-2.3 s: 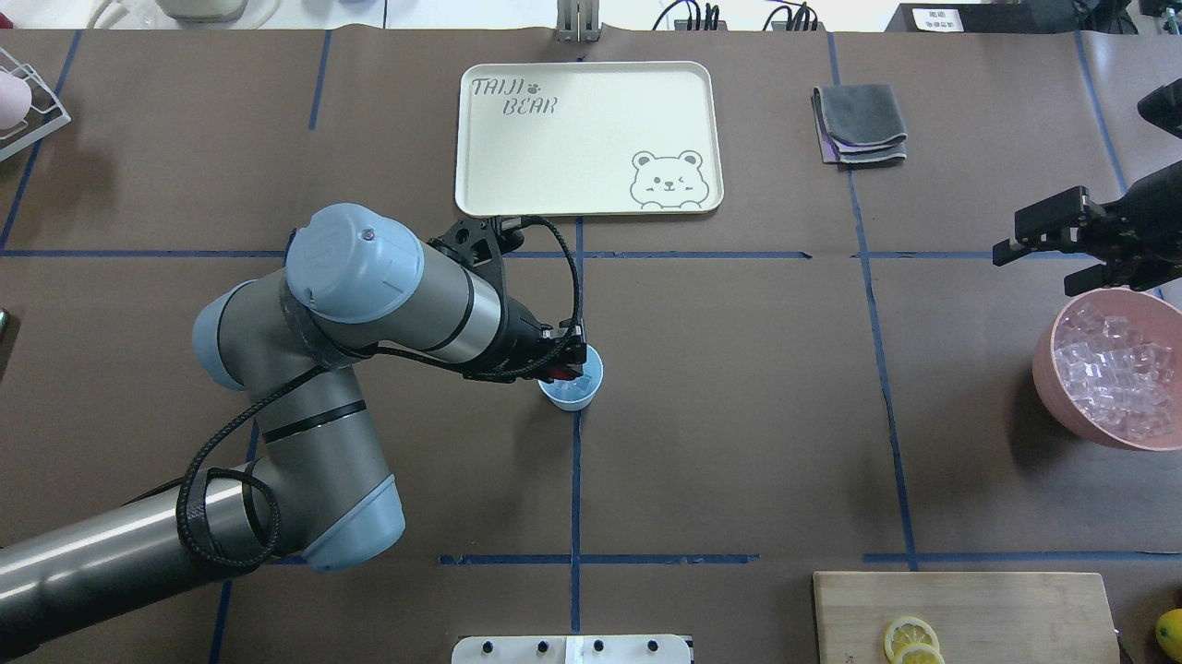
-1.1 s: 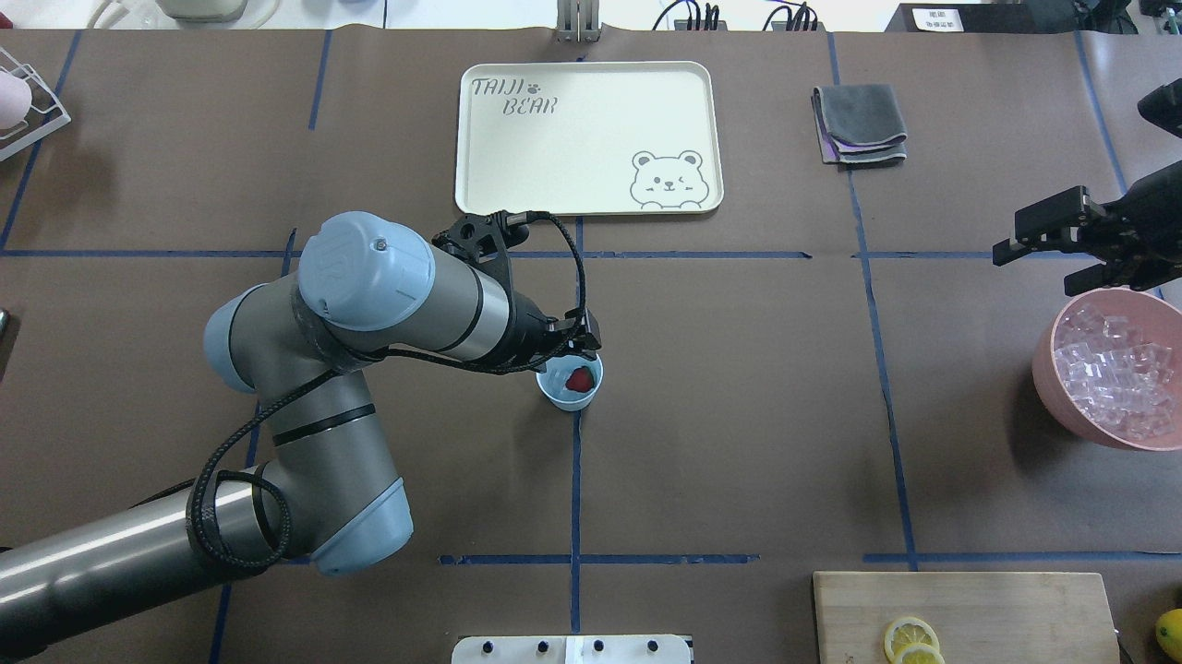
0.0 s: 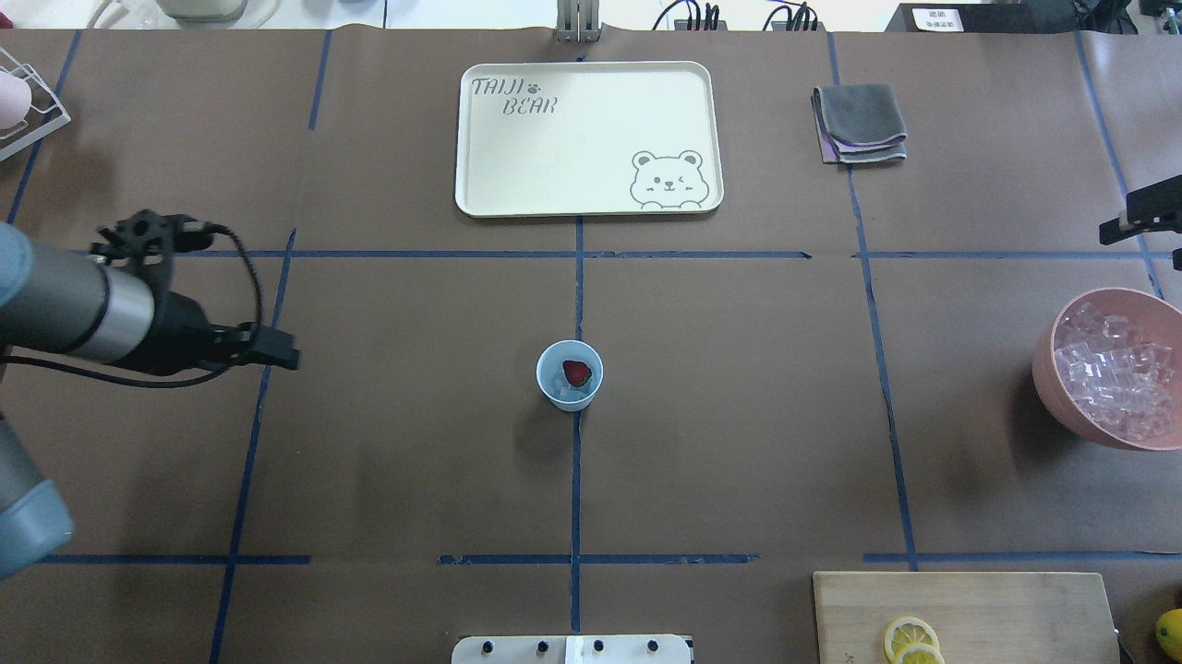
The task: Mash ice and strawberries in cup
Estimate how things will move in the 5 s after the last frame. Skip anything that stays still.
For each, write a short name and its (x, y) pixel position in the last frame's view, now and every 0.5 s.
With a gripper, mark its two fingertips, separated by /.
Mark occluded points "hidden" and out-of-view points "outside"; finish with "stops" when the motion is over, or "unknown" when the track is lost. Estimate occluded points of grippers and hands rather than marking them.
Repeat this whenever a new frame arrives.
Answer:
steel muddler with black tip: hidden hidden (2, 323) (2, 323) (2, 323) (2, 324) (3, 329) (23, 336) (159, 331) (386, 313) (516, 275)
robot's left gripper: (238, 362)/(304, 359) (8, 335)/(76, 350) outside outside outside/(7, 332) outside/(25, 349) outside/(19, 354) (24, 335)/(41, 337) (171, 267)/(186, 273) (429, 266)/(445, 278) (539, 217)/(556, 233)
robot's right gripper: (1100, 238)/(1168, 261) (1166, 226)/outside outside outside stops

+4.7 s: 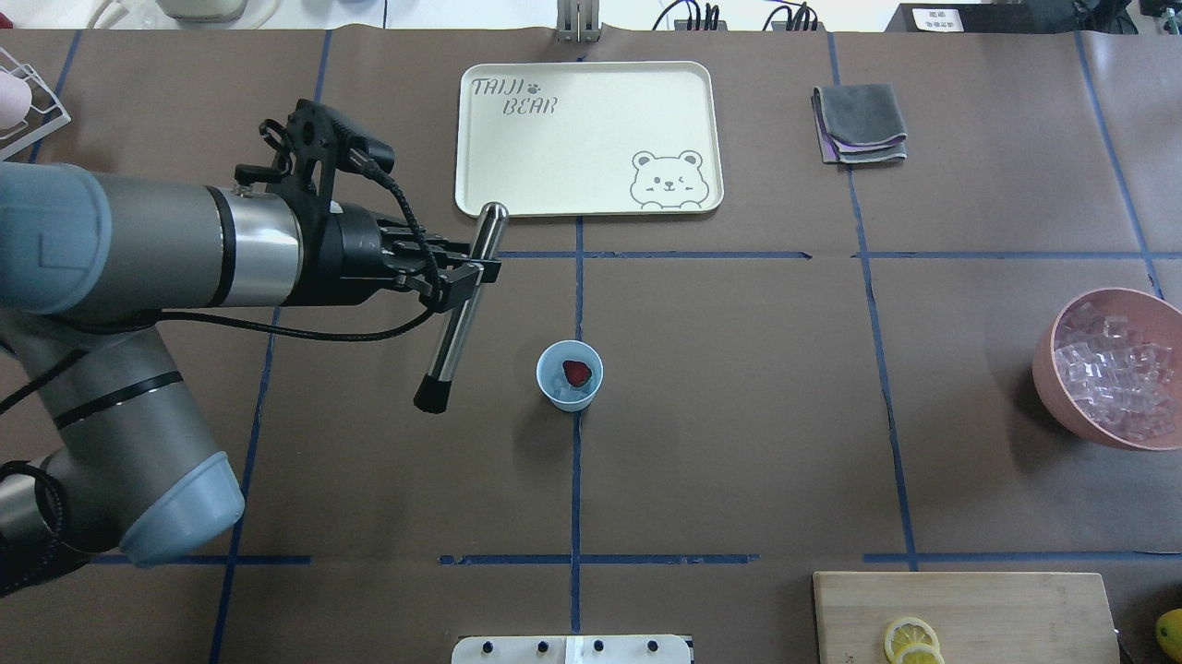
steel muddler with black tip: (462, 308) (545, 258) (579, 285) (585, 309) (585, 329) (584, 340) (571, 312) (557, 279) (542, 247) (403, 236) (172, 267)
robot's left gripper: (482, 253)/(499, 267) (565, 205)/(582, 222) (597, 233)/(613, 252) (610, 273)/(625, 294) (604, 290)/(619, 310) (602, 305)/(615, 324) (601, 307)/(615, 327) (617, 271)/(632, 292) (570, 204)/(588, 223) (420, 194)/(437, 209) (182, 208)/(198, 216)

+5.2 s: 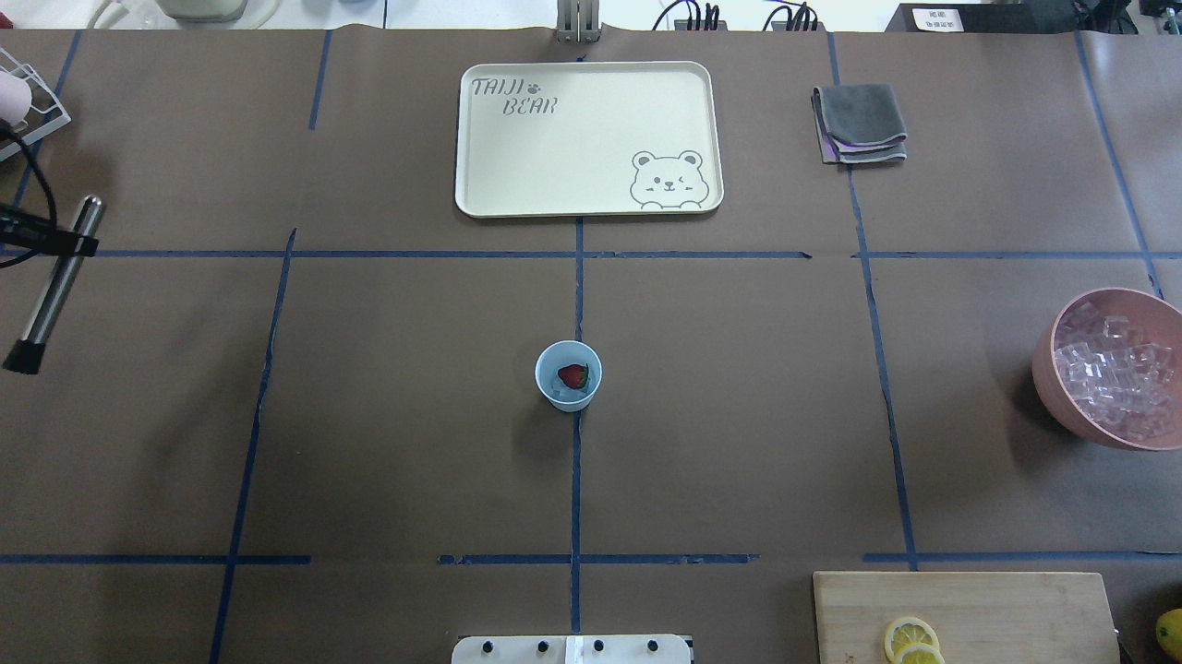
steel muddler with black tip: (55, 286) hidden hidden hidden (0, 321) stops
robot's left gripper: (82, 245)/(100, 252) outside/(2, 333) outside outside outside/(9, 346) outside/(22, 349) outside/(31, 326) outside outside outside outside

